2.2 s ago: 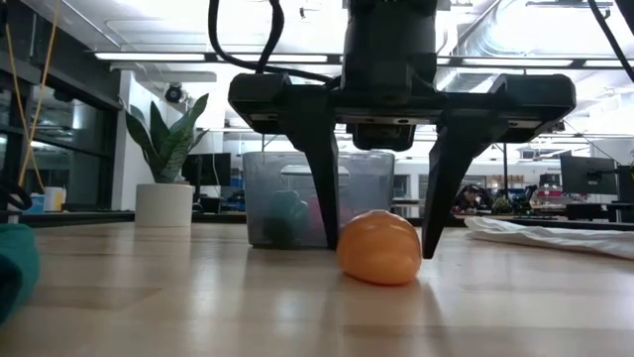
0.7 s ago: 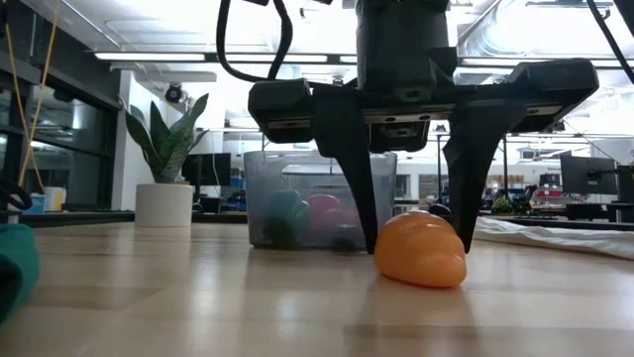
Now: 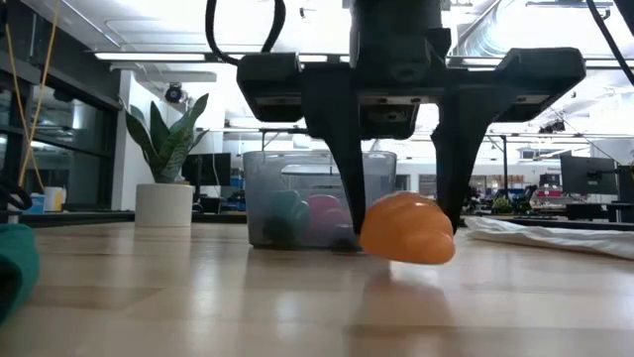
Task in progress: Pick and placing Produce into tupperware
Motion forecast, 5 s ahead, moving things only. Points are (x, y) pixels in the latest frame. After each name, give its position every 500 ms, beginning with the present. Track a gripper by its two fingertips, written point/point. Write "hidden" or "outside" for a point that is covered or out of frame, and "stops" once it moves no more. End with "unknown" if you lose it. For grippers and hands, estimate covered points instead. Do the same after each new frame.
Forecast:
orange toy croissant: (407, 228) (341, 156) (256, 72) (253, 92) (264, 103) (283, 110) (303, 116) (322, 122) (328, 135) (328, 144) (328, 151)
robot's right gripper: (377, 234)/(449, 234) (314, 159)/(389, 169) (234, 67)/(298, 90) (229, 81)/(279, 100) (244, 102)/(287, 118) (306, 101)/(341, 110) (315, 112)/(347, 120) (317, 119)/(346, 126) (315, 142)/(344, 147) (313, 144)/(341, 149) (314, 154)/(342, 156)

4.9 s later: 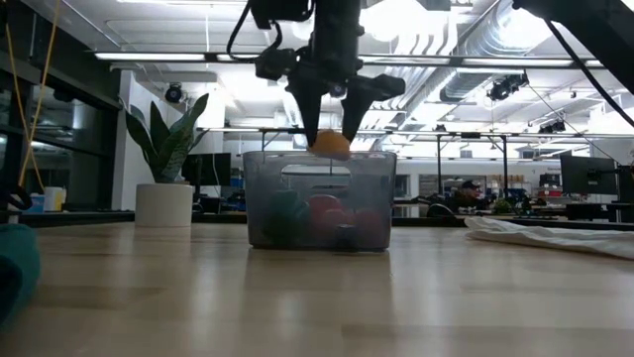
orange toy croissant: (329, 145) (325, 175) (321, 173) (317, 184) (313, 196) (310, 205) stops
robot's right gripper: (316, 147)/(343, 150) (311, 173)/(340, 175) (306, 174)/(336, 177) (301, 173)/(337, 177) (299, 171)/(340, 176) (288, 101)/(327, 115) outside/(290, 6) outside outside stops

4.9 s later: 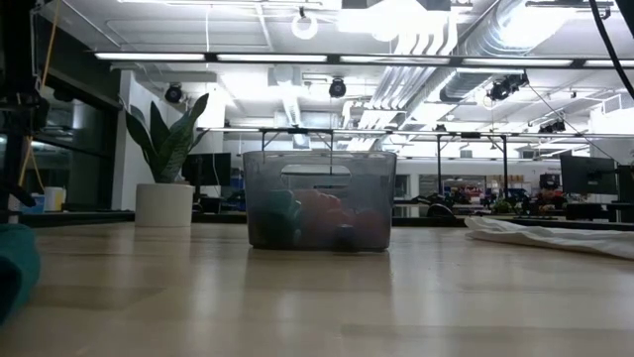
robot's left gripper: outside outside outside outside outside outside outside outside (166, 38)/(166, 38) (168, 54)/(168, 54) (165, 83)/(165, 83)

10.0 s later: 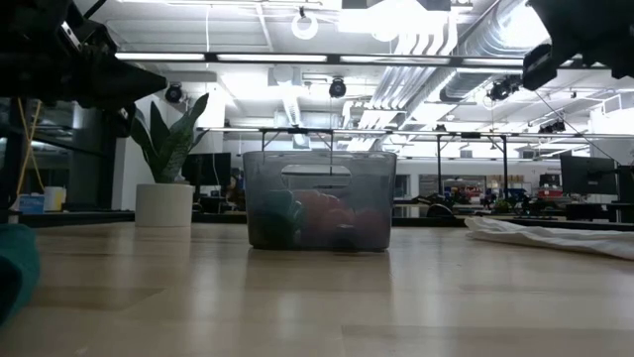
robot's right gripper: (528, 1)/(528, 1) (531, 21)/(531, 21) (524, 52)/(524, 52) (521, 74)/(521, 74) (524, 80)/(524, 80) (522, 55)/(522, 55) (519, 55)/(519, 55) (520, 74)/(520, 74) (513, 84)/(513, 84) stops

